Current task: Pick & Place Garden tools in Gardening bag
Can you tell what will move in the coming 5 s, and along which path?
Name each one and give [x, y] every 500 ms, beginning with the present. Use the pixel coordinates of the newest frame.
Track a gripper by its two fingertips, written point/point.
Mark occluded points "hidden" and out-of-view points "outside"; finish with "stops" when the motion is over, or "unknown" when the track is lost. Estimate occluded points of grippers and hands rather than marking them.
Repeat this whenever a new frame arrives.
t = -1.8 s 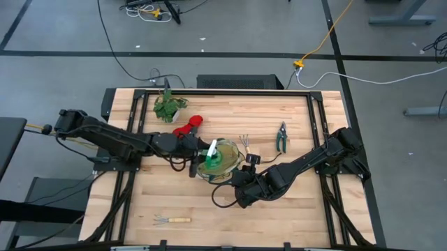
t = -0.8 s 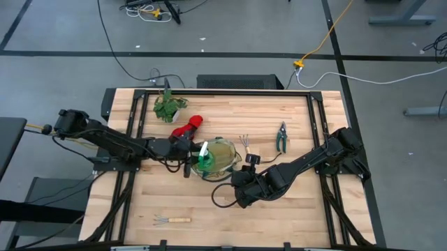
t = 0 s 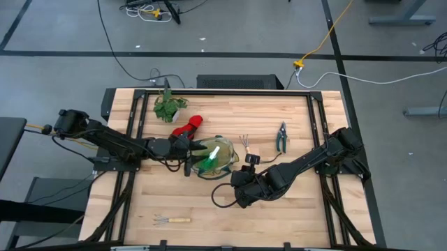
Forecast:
robot's left gripper: [207, 148]/[208, 156] [207, 148]/[208, 155] [204, 142]/[205, 150] [212, 146]/[212, 154] [219, 152]/[219, 161] [212, 159]/[212, 167] [202, 157]/[203, 165] [203, 153]/[204, 161] [195, 146]/[196, 155] [191, 147]/[192, 155] [190, 147]/[191, 155]
robot's right gripper: [236, 179]/[237, 172] [236, 179]/[237, 172] [235, 179]/[236, 173] [233, 178]/[234, 171] [233, 178]/[235, 172] [233, 178]/[235, 171] [233, 178]/[235, 171] [233, 178]/[234, 171] [245, 158]/[248, 154] [251, 147]/[254, 143] [251, 134]/[254, 131]

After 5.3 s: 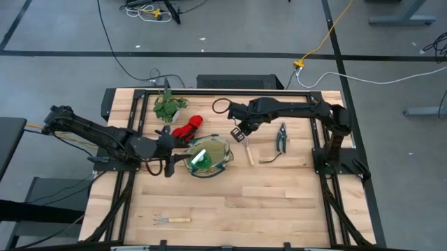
robot's right gripper: [245, 130]/[248, 127] [250, 142]/[253, 140] [252, 154]/[255, 152] [250, 156]/[253, 154] [247, 153]/[250, 151] [248, 152]/[252, 149] [246, 152]/[251, 148] [244, 151]/[249, 148] [244, 151]/[250, 148] [246, 152]/[251, 148] [248, 150]/[250, 149]

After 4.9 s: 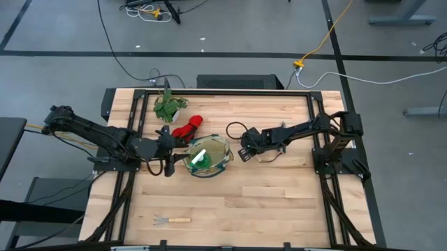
wooden-handled hand rake: [249, 149] [246, 141] [239, 130] [228, 130] [223, 134] [218, 138] [215, 141] [214, 144] [212, 145] [212, 146] [210, 148]
robot's right gripper: [248, 150]/[250, 149] [247, 143]/[248, 142] [237, 132]/[238, 131] [225, 132]/[226, 130] [221, 134]/[222, 133] [214, 138]/[214, 137] [213, 142]/[213, 140] [212, 144]/[212, 143] [210, 147]/[211, 145] stops

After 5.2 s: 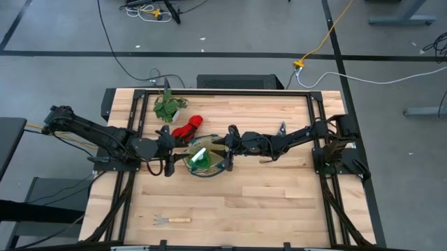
robot's right gripper: [210, 151]/[212, 143] [218, 148]/[219, 142] [239, 140]/[242, 136] [269, 142]/[273, 139] [279, 142]/[284, 140] [280, 142]/[286, 141] [277, 143]/[282, 143] [276, 144]/[280, 144] [276, 144]/[280, 144] [277, 144]/[279, 144] [274, 145]/[276, 144]

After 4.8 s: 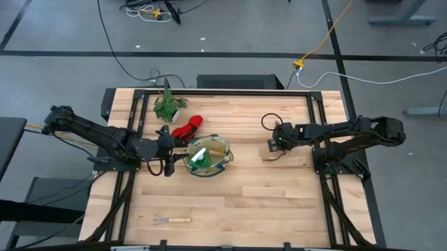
teal pruning shears: [281, 137] [267, 134] [252, 130] [246, 129] [240, 129] [226, 131] [212, 126] [212, 124] [210, 130] [207, 139] [205, 140]
robot's right gripper: [277, 145]/[279, 144] [264, 142]/[265, 142] [250, 140]/[251, 140] [243, 138]/[244, 137] [240, 141]/[241, 139] [227, 143]/[227, 141] [214, 140]/[214, 137] [213, 136]/[214, 134] [208, 141]/[208, 139] [206, 146]/[206, 144] [210, 151]/[210, 148]

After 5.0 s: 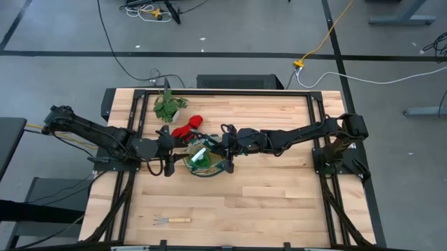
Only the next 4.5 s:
robot's left gripper: [188, 146]/[189, 155] [188, 146]/[189, 155] [188, 146]/[189, 155] [188, 146]/[189, 155] [188, 146]/[189, 155] [188, 146]/[189, 155] [188, 146]/[190, 154] [188, 139]/[190, 147] [177, 118]/[182, 123] [170, 117]/[175, 122]

